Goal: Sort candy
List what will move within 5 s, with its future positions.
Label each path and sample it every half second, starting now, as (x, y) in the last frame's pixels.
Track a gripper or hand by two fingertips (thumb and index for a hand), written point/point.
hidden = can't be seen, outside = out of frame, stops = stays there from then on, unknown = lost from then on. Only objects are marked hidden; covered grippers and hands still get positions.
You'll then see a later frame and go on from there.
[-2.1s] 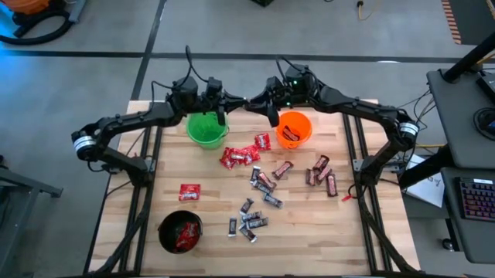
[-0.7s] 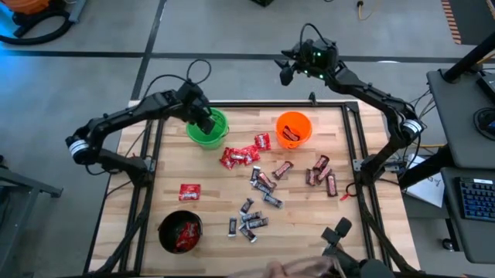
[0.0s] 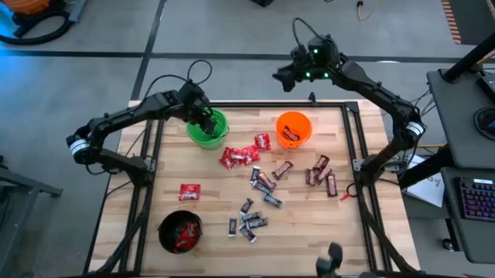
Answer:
brown candy bar: (282, 170) (282, 170) (282, 170) (282, 170) (282, 170) (282, 170) (281, 171) (281, 171) (264, 163) (254, 124) hidden
left robot hand: (208, 134)/(216, 124) (193, 140)/(217, 118) (190, 164)/(216, 141) (193, 173)/(218, 147) (195, 177)/(219, 150) (195, 175)/(218, 147) (194, 173)/(217, 143) (193, 171)/(215, 140) (193, 171)/(212, 141) (193, 169)/(210, 140) (192, 159)/(206, 131)
right robot hand: (287, 90)/(273, 75) (288, 141)/(281, 131) (284, 170)/(277, 158) (281, 172)/(274, 164) (281, 174)/(273, 168) (283, 175)/(273, 171) (283, 176)/(272, 173) (282, 176)/(271, 175) (267, 177)/(260, 164) (262, 148)/(254, 128) (277, 135)/(271, 121)
robot's left gripper: (208, 120)/(213, 123) (214, 113)/(216, 118) (216, 135)/(217, 141) (214, 144)/(216, 151) (218, 144)/(221, 150) (214, 137)/(217, 143) (213, 133)/(216, 140) (212, 132)/(216, 138) (208, 134)/(212, 140) (207, 135)/(211, 141) (202, 129)/(207, 134)
robot's right gripper: (272, 78)/(276, 73) (286, 146)/(291, 143) (287, 167)/(300, 161) (280, 166)/(294, 166) (275, 166)/(288, 168) (277, 170)/(289, 172) (277, 172)/(288, 173) (280, 173)/(282, 172) (264, 170)/(266, 169) (256, 125)/(258, 124) (286, 117)/(289, 115)

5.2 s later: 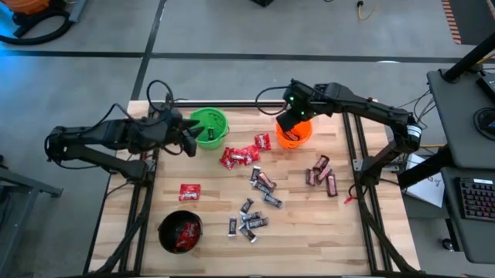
brown candy bar: hidden (275, 107) (291, 110) (291, 116) (293, 130) stops
left robot hand: (191, 155)/(204, 128) (189, 139)/(200, 113) (190, 122)/(193, 95) (190, 110)/(189, 80) (189, 120)/(189, 96) (186, 150)/(195, 141) (189, 176)/(198, 166) (188, 188)/(201, 183) (188, 190)/(204, 191) stops
right robot hand: (284, 130)/(278, 118) (286, 132)/(273, 107) (297, 130)/(290, 110) (296, 134)/(291, 117) (294, 130)/(287, 120) (292, 119)/(284, 108) (289, 126)/(280, 115) (287, 134)/(276, 124) stops
robot's left gripper: (200, 121)/(205, 126) (194, 106)/(200, 111) (187, 90)/(193, 93) (181, 76)/(188, 79) (183, 88)/(190, 91) (187, 149)/(191, 151) (190, 178)/(196, 180) (187, 186)/(192, 187) (186, 187)/(197, 190) (188, 189)/(196, 191) (192, 189)/(196, 190)
robot's right gripper: (290, 117)/(293, 116) (279, 113)/(280, 111) (291, 118)/(293, 117) (292, 123)/(294, 121) (287, 120)/(294, 116) (282, 105)/(290, 101) (277, 118)/(284, 114) (275, 124)/(282, 119) stops

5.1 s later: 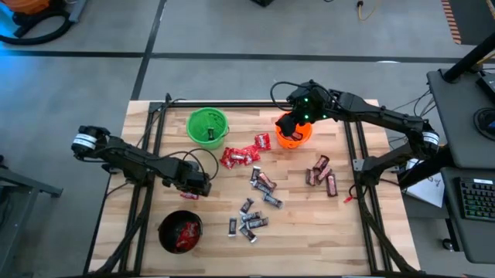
red candy packet: (190, 192) (195, 194) (201, 196) (200, 197) (200, 197) (201, 197) (202, 196) (205, 194) (196, 205) (181, 228) (182, 235)
left robot hand: (188, 192)/(205, 194) (192, 192)/(206, 194) (197, 192)/(209, 196) (197, 193)/(208, 202) (197, 195)/(209, 203) (198, 197)/(210, 205) (197, 199)/(210, 203) (195, 200)/(208, 197) (181, 213)/(194, 206) (162, 237)/(179, 228) (162, 247)/(184, 235)
right robot hand: (287, 135)/(276, 124) (287, 135)/(276, 124) (287, 137)/(276, 126) (287, 141)/(275, 128) (287, 142)/(274, 129) (287, 142)/(274, 129) (287, 143)/(274, 130) (287, 143)/(274, 130) (287, 144)/(275, 131) (287, 146)/(274, 134) (287, 151)/(274, 139)
robot's left gripper: (192, 189)/(196, 190) (193, 184)/(196, 186) (200, 186)/(204, 189) (198, 187)/(208, 194) (199, 190)/(208, 197) (200, 191)/(206, 196) (203, 192)/(205, 193) (205, 189)/(207, 190) (197, 198)/(198, 199) (179, 228)/(179, 230) (180, 232)/(179, 235)
robot's right gripper: (275, 124)/(282, 118) (276, 124)/(282, 118) (275, 127)/(281, 121) (274, 128)/(281, 122) (274, 128)/(281, 122) (274, 128)/(281, 122) (274, 131)/(280, 125) (275, 131)/(281, 125) (274, 131)/(281, 125) (274, 134)/(280, 127) (273, 139)/(279, 133)

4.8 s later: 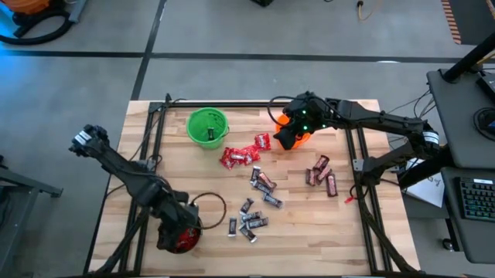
brown candy bar: (266, 181) (266, 181) (266, 181) (266, 181) hidden hidden hidden (264, 178) (258, 143) (249, 83) (266, 73)
left robot hand: (163, 247)/(184, 234) (161, 247)/(183, 237) (159, 247)/(183, 239) (155, 232)/(180, 209) (154, 206)/(183, 178) (155, 191)/(185, 161) (156, 186)/(184, 155) (157, 181)/(183, 148) (160, 172)/(182, 138) (165, 161)/(182, 127) (176, 150)/(190, 119)
right robot hand: (287, 148)/(274, 136) (287, 154)/(274, 144) (286, 161)/(275, 152) (282, 182)/(272, 171) (269, 193)/(270, 182) (260, 193)/(269, 182) (259, 191)/(267, 180) (257, 189)/(266, 178) (259, 159)/(260, 143) (263, 112)/(251, 86) (278, 96)/(268, 76)
robot's left gripper: (181, 231)/(180, 233) (180, 231)/(179, 233) (178, 225)/(176, 233) (174, 215)/(171, 223) (187, 174)/(187, 180) (181, 143)/(183, 148) (181, 141)/(183, 146) (181, 141)/(182, 145) (182, 133)/(184, 137) (180, 121)/(183, 125) (188, 115)/(191, 118)
robot's right gripper: (273, 137)/(279, 130) (273, 140)/(279, 134) (275, 154)/(281, 149) (288, 181)/(296, 175) (267, 185)/(274, 178) (263, 184)/(270, 177) (263, 183)/(268, 179) (264, 179)/(265, 178) (249, 145)/(250, 144) (250, 86)/(251, 85) (268, 77)/(269, 76)

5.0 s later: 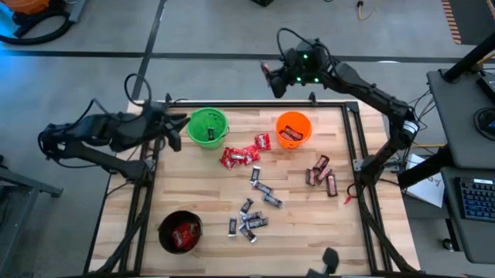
brown candy bar: (266, 73) (304, 118) (298, 124) (292, 129) (288, 133) stops
left robot hand: (176, 150)/(190, 119) (189, 136)/(197, 109) (195, 156)/(204, 132) (201, 175)/(211, 155) (211, 196)/(224, 179) (226, 211)/(240, 199) (237, 215)/(247, 207) (244, 214)/(253, 206) (247, 213)/(258, 207) (250, 214)/(262, 212) (252, 215)/(264, 215)
right robot hand: (278, 96)/(268, 76) (299, 120)/(307, 117) (297, 134)/(298, 127) (295, 148)/(290, 138) (296, 174)/(287, 160) (301, 198)/(289, 181) (305, 191)/(287, 169) (307, 189)/(287, 165) (308, 190)/(288, 167) (308, 191)/(288, 169) (307, 192)/(289, 171)
robot's left gripper: (188, 115)/(191, 118) (195, 104)/(198, 106) (197, 107)/(199, 109) (208, 143)/(210, 145) (220, 178)/(221, 182) (244, 195)/(245, 199) (247, 202)/(248, 206) (243, 197)/(248, 202) (244, 196)/(251, 202) (248, 200)/(254, 205) (253, 204)/(253, 204)
robot's right gripper: (268, 77)/(269, 76) (299, 115)/(300, 115) (298, 119)/(302, 116) (296, 128)/(303, 125) (294, 171)/(300, 165) (287, 172)/(294, 166) (282, 165)/(286, 157) (288, 164)/(292, 156) (289, 167)/(292, 159) stops

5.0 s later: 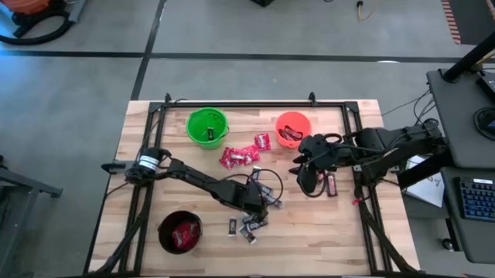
left robot hand: (252, 215)/(264, 215) (229, 186)/(240, 180) (206, 156)/(216, 144) (204, 144)/(212, 135) (207, 137)/(213, 133) (208, 137)/(215, 131) (210, 138)/(218, 130) (206, 135)/(217, 122) (199, 130)/(215, 110) (197, 133)/(215, 111) (195, 139)/(215, 115)
right robot hand: (307, 192)/(289, 171) (300, 174)/(283, 153) (293, 156)/(277, 136) (284, 143)/(273, 126) (275, 131)/(269, 117) (277, 132)/(270, 118) (278, 133)/(271, 119) (283, 145)/(276, 131) (289, 163)/(282, 151) (294, 174)/(295, 164) (298, 183)/(308, 176)
robot's left gripper: (253, 204)/(253, 204) (242, 172)/(242, 173) (217, 130)/(218, 131) (205, 117)/(206, 117) (212, 114)/(213, 114) (214, 118)/(215, 118) (213, 117)/(216, 120) (209, 114)/(214, 120) (211, 103)/(216, 109) (207, 104)/(211, 110) (209, 108)/(214, 114)
robot's right gripper: (290, 171)/(294, 163) (290, 171)/(293, 162) (277, 139)/(281, 132) (274, 111)/(280, 106) (270, 114)/(277, 110) (272, 112)/(278, 107) (273, 119)/(279, 115) (279, 129)/(285, 126) (293, 159)/(301, 156) (299, 180)/(310, 176) (305, 180)/(315, 176)

